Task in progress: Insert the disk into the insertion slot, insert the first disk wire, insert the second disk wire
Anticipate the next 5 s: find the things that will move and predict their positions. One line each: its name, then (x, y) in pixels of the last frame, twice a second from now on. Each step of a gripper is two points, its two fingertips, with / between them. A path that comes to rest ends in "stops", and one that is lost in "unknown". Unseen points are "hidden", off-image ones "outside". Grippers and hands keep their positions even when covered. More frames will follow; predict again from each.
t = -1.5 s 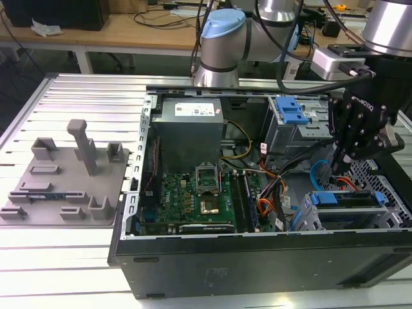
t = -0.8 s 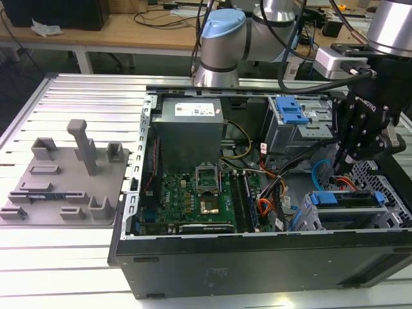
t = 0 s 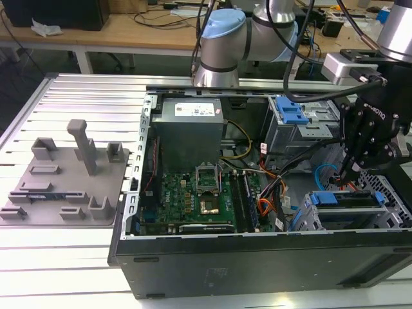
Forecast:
gripper: (347, 175)/(349, 178) (349, 177)/(351, 180) (350, 178)/(352, 181) (350, 177)/(352, 180) (353, 180)/(355, 183) (353, 180)/(355, 183) (353, 180)/(355, 184) (353, 181)/(355, 184) stops

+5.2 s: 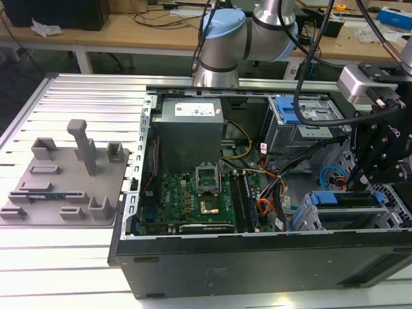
gripper: (355, 184)/(356, 188) (355, 185)/(357, 188) (354, 186)/(355, 189) (353, 187)/(355, 190) (353, 187)/(355, 191) (353, 188)/(354, 192) (352, 189)/(354, 193) (350, 191)/(352, 195) (349, 188)/(354, 196) (356, 179)/(361, 187) (368, 167)/(369, 169)

